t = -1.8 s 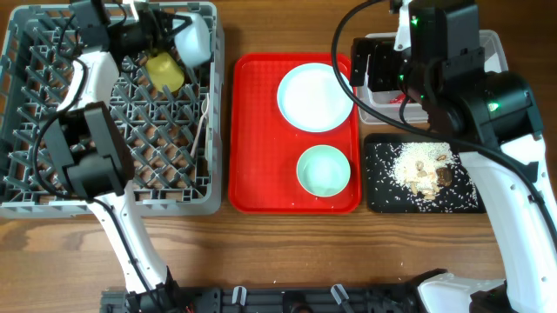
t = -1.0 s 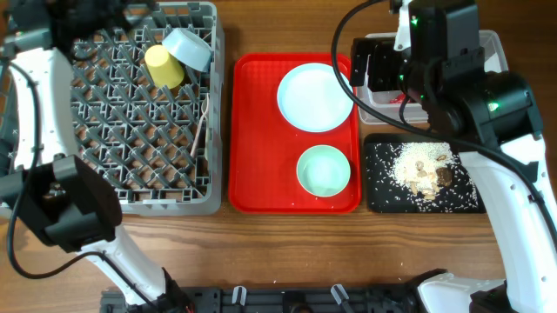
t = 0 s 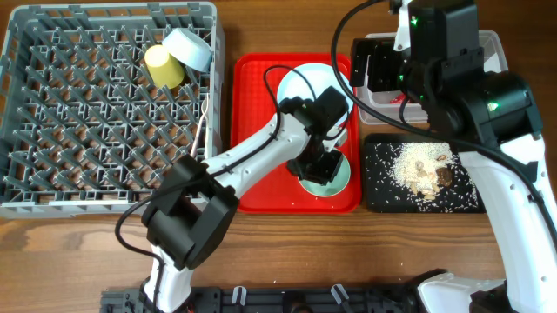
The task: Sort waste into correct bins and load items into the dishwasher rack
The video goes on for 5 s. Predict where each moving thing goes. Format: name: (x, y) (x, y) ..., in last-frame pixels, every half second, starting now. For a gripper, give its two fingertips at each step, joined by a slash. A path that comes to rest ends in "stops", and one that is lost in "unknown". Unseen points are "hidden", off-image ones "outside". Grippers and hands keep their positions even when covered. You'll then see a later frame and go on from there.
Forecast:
mint green bowl: (323, 170) (276, 152) (258, 144) (258, 146) (259, 149) (245, 122) (217, 101) (206, 116) (199, 135) (188, 145) (187, 146)
robot's left gripper: (326, 182)/(327, 183) (254, 142)/(262, 144) (273, 117)/(274, 117) (280, 152)/(290, 153) (283, 154)/(287, 154) (282, 136)/(282, 136) (187, 87)/(187, 87) (201, 109)/(201, 109) (198, 117)/(198, 117) (181, 137)/(181, 135) (165, 146)/(166, 120)

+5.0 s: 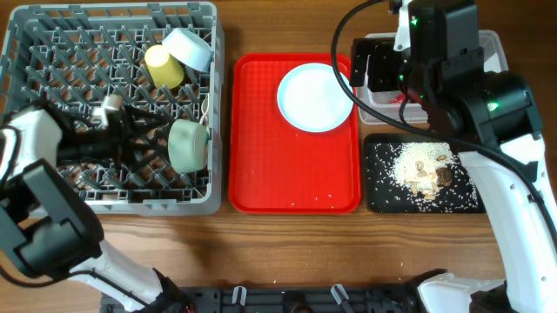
light blue plate: (315, 97) (315, 97) (315, 97) (315, 97) (245, 78) (157, 53) (122, 55) (130, 69) (143, 77) (150, 79) (151, 81)
robot's left gripper: (165, 146)/(166, 120) (190, 64)/(211, 55) (282, 91)/(308, 87) (271, 101)/(297, 98) (283, 100)/(283, 100) (102, 44)/(102, 44) (73, 72)/(73, 72) (96, 74)/(97, 74) (138, 76)/(146, 79) (148, 68)/(194, 69) (134, 56)/(175, 32)

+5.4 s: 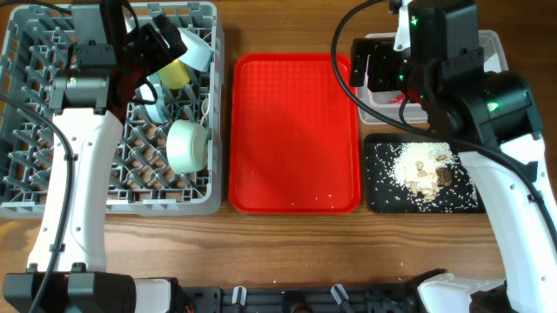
robot's left gripper: (136, 56)/(177, 32) (136, 56)/(177, 32) (136, 56)/(177, 32) (136, 56)/(177, 32) (136, 56)/(177, 32) (136, 56)/(177, 32) (136, 56)/(177, 32) (124, 65)/(167, 39) (134, 174)/(175, 156) (138, 156)/(178, 154) (142, 167)/(184, 162)
robot's right gripper: (353, 50)/(409, 47) (384, 53)/(448, 50) (518, 179)/outside (444, 151)/(501, 145) (397, 158)/(439, 159) stops

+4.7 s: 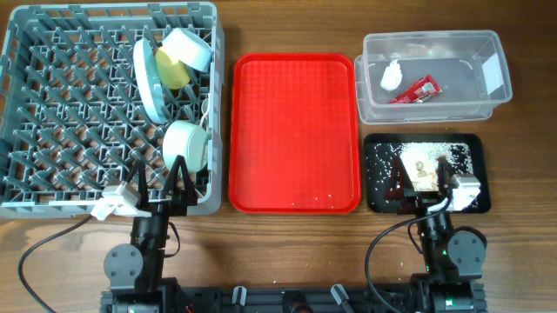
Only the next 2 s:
robot's left gripper: (140, 160)/(178, 155) (141, 166)/(185, 163) stops

